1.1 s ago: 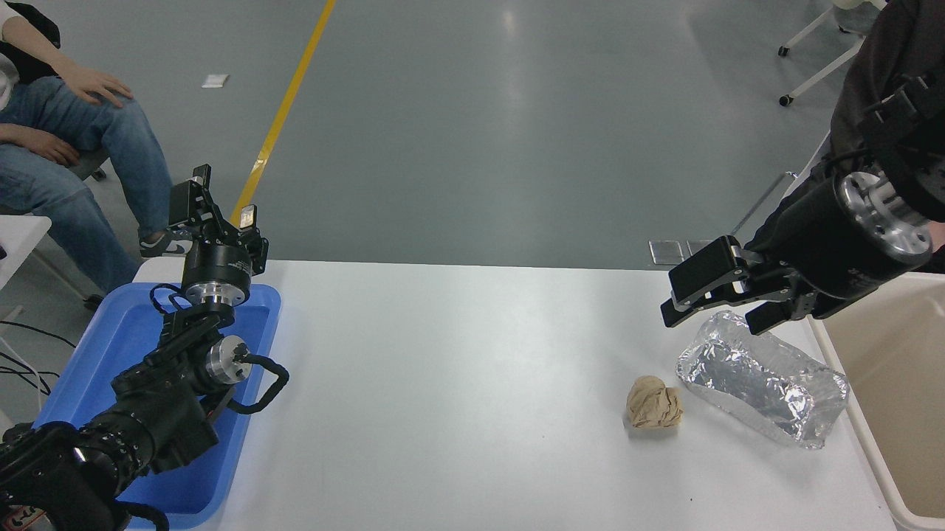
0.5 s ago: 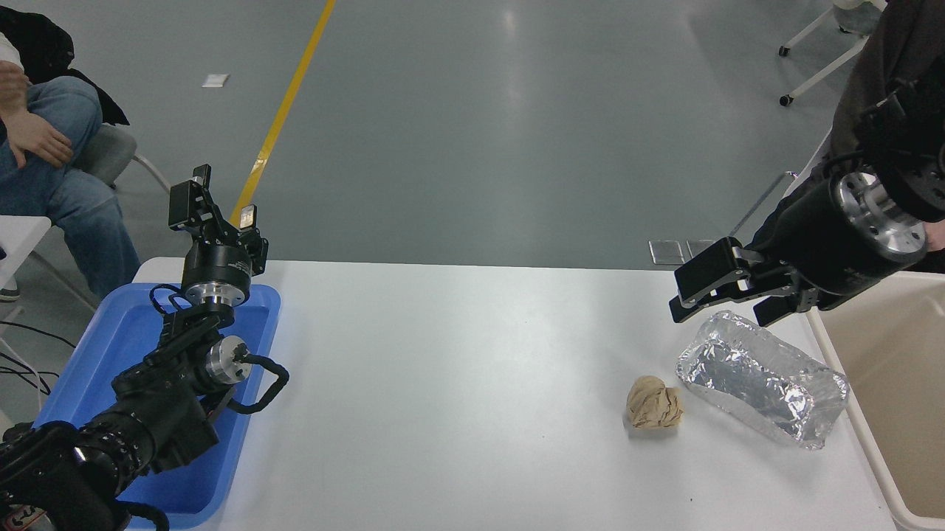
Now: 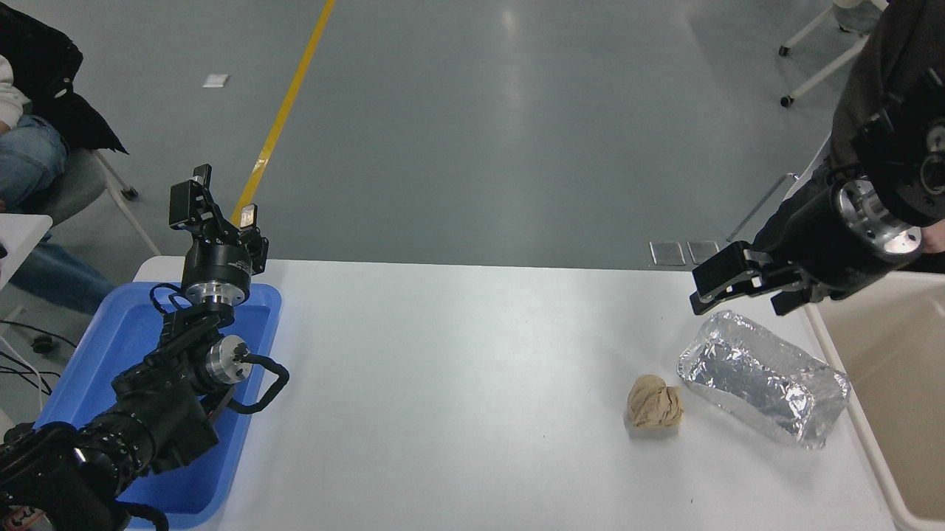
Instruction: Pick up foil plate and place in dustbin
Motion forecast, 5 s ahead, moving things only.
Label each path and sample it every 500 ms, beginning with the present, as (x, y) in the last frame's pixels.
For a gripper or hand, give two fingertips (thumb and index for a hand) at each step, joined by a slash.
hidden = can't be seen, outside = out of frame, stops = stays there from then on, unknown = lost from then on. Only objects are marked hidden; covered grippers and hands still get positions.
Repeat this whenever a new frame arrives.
foil tray: (763, 379) (763, 379) (763, 379) (761, 379) (760, 381) (769, 392) (792, 364) (840, 314) (874, 272) (898, 268) (930, 290)
right hand: outside (910, 221)/(904, 232) (899, 228)/(888, 243) (907, 226)/(895, 243) (907, 226)/(895, 243) (907, 226)/(895, 243) (907, 226)/(895, 244) (907, 227)/(895, 245) outside outside outside
robot's right gripper: (712, 306)/(787, 307) (795, 329)/(867, 334) (804, 379)/(871, 385) (806, 400)/(869, 406) (817, 405)/(828, 407) (827, 403)/(827, 403) (868, 355)/(868, 355) (939, 289)/(939, 289) outside outside outside

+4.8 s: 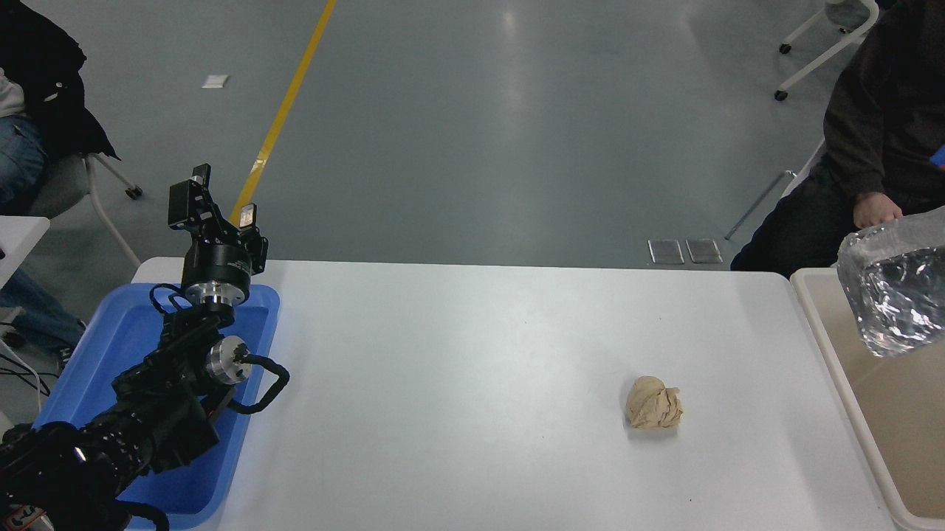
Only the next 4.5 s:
foil tray: (923, 276) (942, 313) (928, 357) (896, 362) hidden hidden hidden hidden hidden hidden
robot's right gripper: outside outside outside outside (934, 365)/outside (931, 354)/outside (848, 325)/(918, 331) (780, 306)/(842, 313) (720, 306)/(778, 307) (684, 336)/(744, 333)

